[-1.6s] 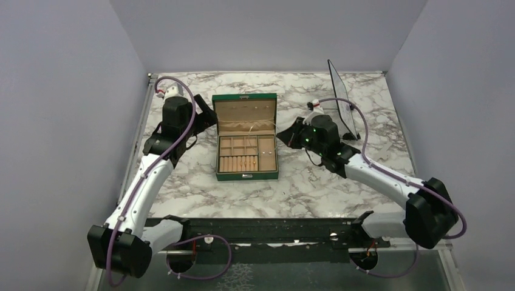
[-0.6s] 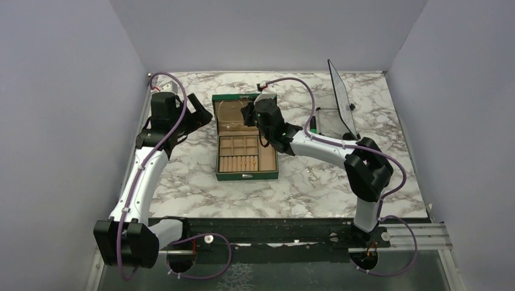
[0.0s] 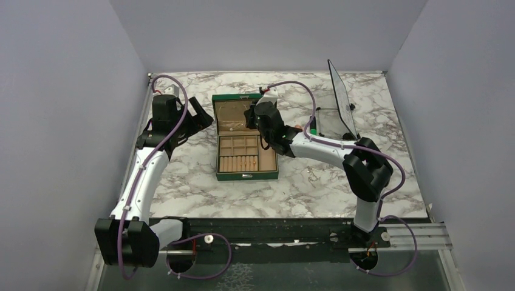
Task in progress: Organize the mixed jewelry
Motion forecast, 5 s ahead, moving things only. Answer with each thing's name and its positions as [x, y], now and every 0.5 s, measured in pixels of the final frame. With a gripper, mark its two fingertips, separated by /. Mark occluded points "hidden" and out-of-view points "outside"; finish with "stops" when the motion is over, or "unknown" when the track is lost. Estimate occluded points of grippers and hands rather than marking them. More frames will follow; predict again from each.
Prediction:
robot's left gripper: [194, 128]/[212, 118] [195, 129]/[213, 120] [196, 130]/[213, 121] [197, 132]/[214, 122] [197, 131]/[214, 122] [197, 133]/[214, 123] [197, 133]/[214, 124] [211, 125]/[225, 118] [218, 122]/[228, 117] [221, 124]/[228, 119] [225, 117]/[225, 117]
robot's right gripper: [246, 112]/[246, 112] [249, 113]/[249, 113] [251, 111]/[251, 111] [250, 113]/[250, 113] [249, 114]/[249, 114] [247, 113]/[247, 113] [247, 115]/[247, 115] [250, 119]/[250, 119] [250, 125]/[250, 125] stops

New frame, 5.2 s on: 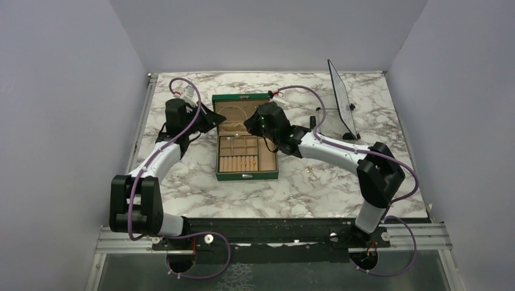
robot's left gripper: [225, 117]/[225, 117] [223, 110]/[223, 110] [223, 113]/[225, 112] [221, 114]/[223, 112] [220, 113]/[224, 108] [218, 115]/[222, 109] [214, 120]/[221, 111] [207, 127]/[218, 119] [206, 130]/[218, 123] [207, 131]/[219, 125] [216, 131]/[228, 125]
robot's right gripper: [246, 123]/[246, 123] [245, 115]/[246, 115] [250, 114]/[250, 114] [250, 114]/[250, 114] [251, 115]/[251, 115] [251, 116]/[254, 117] [255, 119]/[259, 121] [259, 119]/[265, 126] [252, 121]/[255, 130] [252, 121]/[254, 129] [251, 129]/[251, 131]

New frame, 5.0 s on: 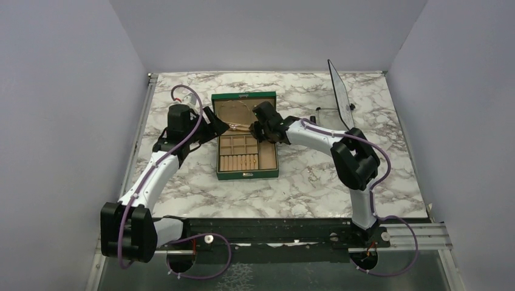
robot's left gripper: [217, 131]/[228, 125] [226, 130]/[234, 125] [232, 129]/[236, 126] [233, 127]/[236, 125] [232, 125]/[236, 123] stops
robot's right gripper: [251, 129]/[251, 131] [254, 132]/[254, 132] [253, 133]/[253, 133] [253, 133]/[253, 133] [260, 122]/[263, 129] [258, 120]/[261, 126] [252, 124]/[253, 129] [247, 128]/[247, 128] [248, 130]/[248, 130] stops

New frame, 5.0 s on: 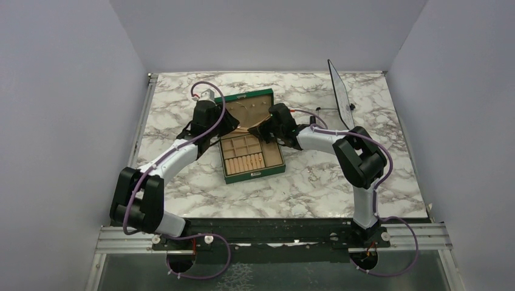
robot's left gripper: [231, 124]/[238, 121] [228, 131]/[237, 128] [230, 127]/[234, 125] [229, 122]/[232, 121] [229, 123]/[234, 121] [229, 123]/[234, 121] [227, 123]/[233, 120] [227, 122]/[236, 118] [215, 143]/[233, 140] [219, 150]/[237, 148] [221, 149]/[238, 148]
robot's right gripper: [249, 132]/[249, 132] [249, 132]/[249, 132] [249, 132]/[249, 132] [249, 132]/[249, 132] [251, 135]/[251, 135] [252, 134]/[253, 136] [252, 133]/[254, 135] [257, 128]/[259, 130] [294, 144]/[303, 148] [317, 178]/[326, 181] [316, 179]/[323, 182]

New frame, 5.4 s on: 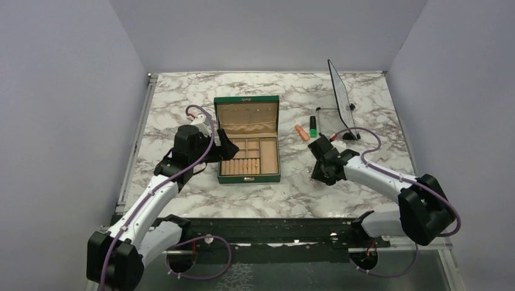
thin chain necklace: [311, 174] [311, 174] [311, 174] [311, 174] [311, 174] [311, 174] [311, 174] [311, 172] [307, 159] [293, 144] [274, 133]
robot's left gripper: [221, 149]/[238, 148] [221, 150]/[238, 149] [221, 151]/[238, 149] [221, 151]/[238, 149] [221, 151]/[238, 149] [221, 151]/[238, 149] [221, 152]/[238, 150] [221, 152]/[238, 150] [222, 152]/[239, 149] [224, 150]/[240, 147] [215, 141]/[232, 135]
robot's right gripper: [316, 177]/[323, 180] [317, 178]/[324, 180] [322, 178]/[327, 180] [319, 176]/[325, 178] [320, 177]/[324, 178] [319, 176]/[324, 178] [319, 178]/[322, 179] [320, 170]/[320, 170] [311, 149]/[311, 149] [291, 130]/[291, 130] [267, 122]/[267, 122]

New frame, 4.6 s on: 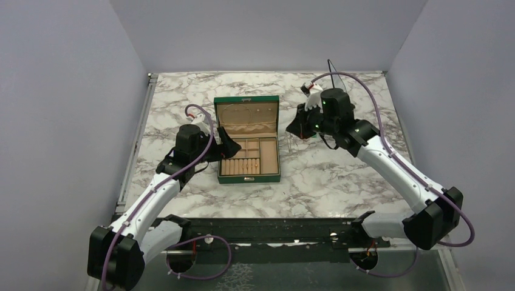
thin chain necklace: [289, 141] [270, 131] [259, 122] [260, 118] stops
robot's left gripper: [224, 149]/[240, 146] [213, 141]/[230, 135] [211, 143]/[228, 136] [211, 144]/[228, 137] [211, 144]/[228, 137] [211, 144]/[229, 137] [212, 144]/[229, 138] [212, 145]/[230, 139] [214, 142]/[232, 137] [213, 140]/[232, 137] [216, 137]/[234, 135]
robot's right gripper: [287, 129]/[287, 129] [263, 120]/[263, 120] [257, 108]/[257, 108] [259, 104]/[259, 104] [265, 101]/[265, 101] [270, 102]/[270, 102] [265, 106]/[268, 105] [262, 108]/[267, 108] [265, 118]/[270, 119] [269, 121]/[272, 125] [270, 122]/[272, 127]

